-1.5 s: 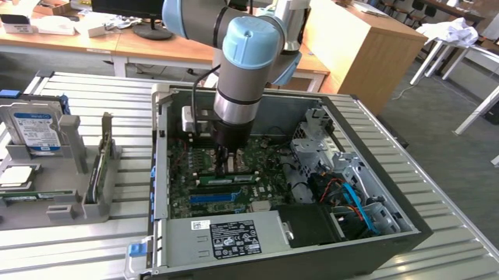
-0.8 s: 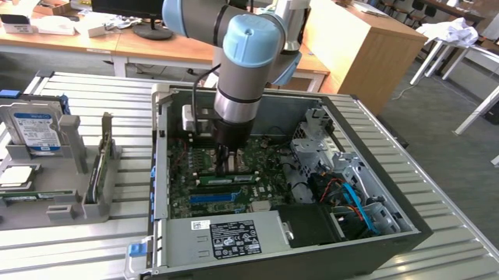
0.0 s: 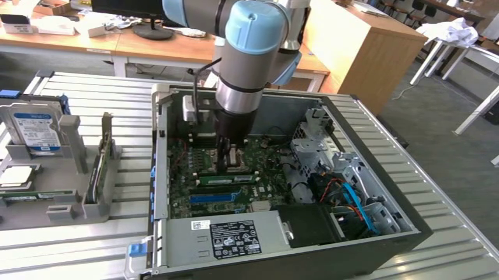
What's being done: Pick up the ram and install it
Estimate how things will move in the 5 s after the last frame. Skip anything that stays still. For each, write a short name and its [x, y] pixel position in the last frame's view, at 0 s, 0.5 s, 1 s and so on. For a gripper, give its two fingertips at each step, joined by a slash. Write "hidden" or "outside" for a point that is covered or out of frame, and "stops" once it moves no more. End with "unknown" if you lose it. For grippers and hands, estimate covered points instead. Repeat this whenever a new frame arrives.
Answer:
gripper: [221, 170]/[221, 170] [222, 165]/[222, 165] [223, 159]/[223, 159] [224, 154]/[224, 154] [225, 152]/[225, 152] [226, 152]/[226, 152] [230, 152]/[230, 152] [235, 152]/[235, 152] [240, 152]/[240, 152] stops

